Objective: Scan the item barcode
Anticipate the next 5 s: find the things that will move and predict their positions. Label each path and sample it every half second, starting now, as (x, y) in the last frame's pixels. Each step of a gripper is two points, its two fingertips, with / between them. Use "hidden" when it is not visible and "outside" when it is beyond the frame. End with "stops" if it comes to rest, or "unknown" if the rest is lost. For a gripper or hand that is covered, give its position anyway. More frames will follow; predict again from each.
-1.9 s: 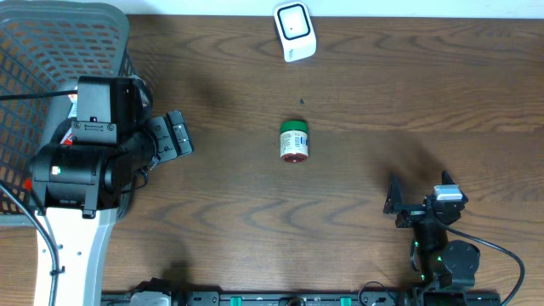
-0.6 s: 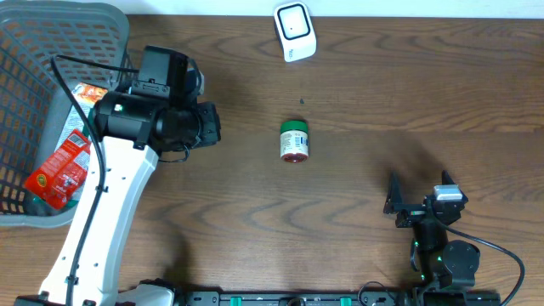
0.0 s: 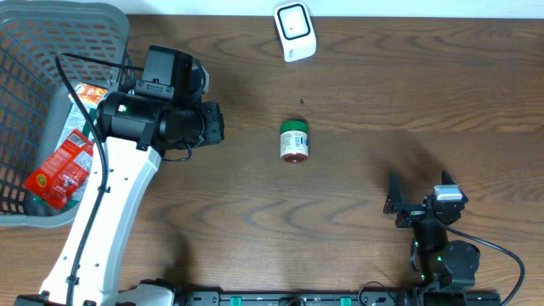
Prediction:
robot's left gripper: (210, 131)/(219, 129) (200, 127)/(217, 124) (176, 119)/(201, 116) (178, 150)/(205, 146) (179, 147)/(206, 144) (178, 147)/(206, 144) (178, 147)/(206, 144) (179, 146)/(206, 142) (179, 143)/(207, 140) (179, 143)/(207, 140) (180, 139)/(208, 135)

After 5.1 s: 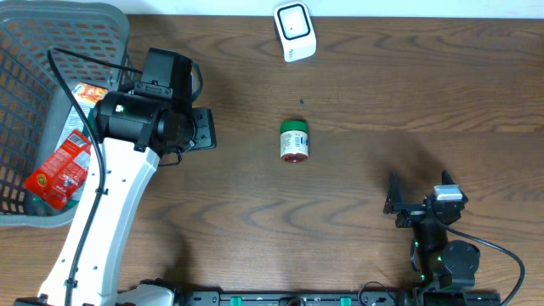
small orange tissue pack: (88, 95) hidden (88, 95) (88, 95) (88, 95) (88, 95) (90, 91) (92, 87) hidden (82, 83) hidden
robot's left gripper: (180, 138)/(208, 134) (134, 90)/(164, 81) (14, 78)/(51, 53) (23, 108)/(66, 83) (54, 107)/(89, 83) (65, 82)/(87, 59) (83, 96)/(103, 76) (89, 98)/(101, 85) (88, 104)/(103, 88) (88, 96)/(89, 94) (45, 71)/(46, 69)

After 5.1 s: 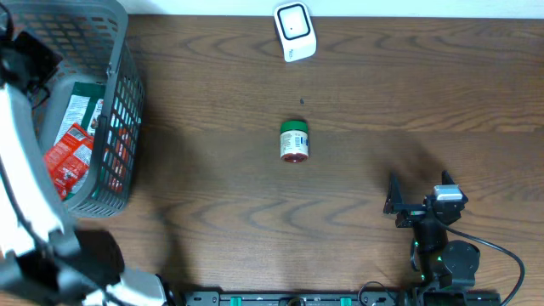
small orange tissue pack: hidden (184, 73) (337, 115) hidden (328, 143) stops
robot's left gripper: (44, 70)/(46, 68) (186, 90)/(188, 89) (328, 124)/(330, 124) (330, 142)/(332, 142) (316, 141)/(342, 145) (271, 95)/(308, 99) (39, 111)/(72, 83) (34, 156)/(66, 127) (58, 167)/(93, 150) (49, 153)/(91, 147) (55, 165)/(98, 162)

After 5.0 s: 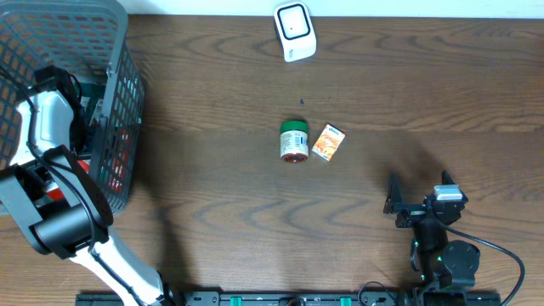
red snack bag: (61, 170) (60, 168) (48, 167) (20, 103) (52, 83) (174, 131) (231, 147) (241, 144) (241, 147) stops
robot's left gripper: (55, 165)/(98, 162) (59, 163)/(92, 159) (64, 161)/(68, 160) outside/(2, 95) (83, 90)/(87, 88) (215, 132)/(218, 132) (221, 141)/(247, 135) (235, 109)/(239, 108) (244, 151)/(247, 151) (245, 125)/(251, 125) (243, 132)/(248, 132)

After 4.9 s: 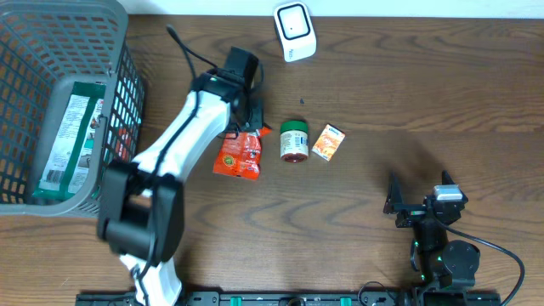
red snack bag: (241, 150) (242, 146) (243, 144) (243, 144) (243, 144) (243, 144) (243, 144) (243, 144) (243, 144) (246, 144) (258, 147)
light teal packet: (125, 104) (125, 104) (125, 104) (125, 104) (125, 104) (125, 104) (122, 100) (104, 85) (134, 74) (166, 72) (203, 107)
robot's left gripper: (244, 124)/(249, 124) (236, 135)/(256, 135) (92, 50)/(134, 35) (22, 87)/(59, 59) (78, 103)/(111, 87) (101, 107)/(132, 96) (114, 115)/(131, 110) (105, 98)/(109, 97) (46, 64)/(51, 63) (178, 104)/(183, 104) (203, 134)/(207, 134)

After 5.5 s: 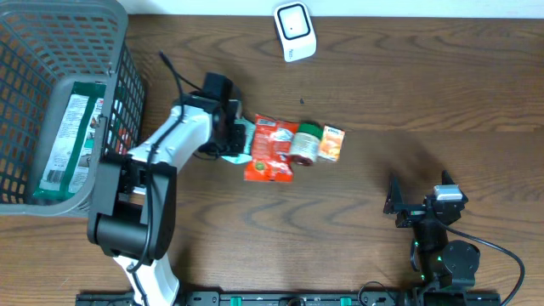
slim red packet: (119, 160) (119, 160) (119, 160) (119, 160) (119, 160) (119, 160) (118, 160) (113, 159) (111, 152) (116, 120) (122, 88)
robot's left gripper: (231, 151)/(238, 151) (223, 140)/(238, 140) (232, 148)/(240, 149) (213, 125)/(243, 125) (53, 96)/(91, 75) (64, 167)/(95, 142) (92, 171)/(122, 153) (108, 170)/(127, 160) (115, 162)/(116, 162) (75, 125)/(77, 124) (101, 99)/(103, 98)

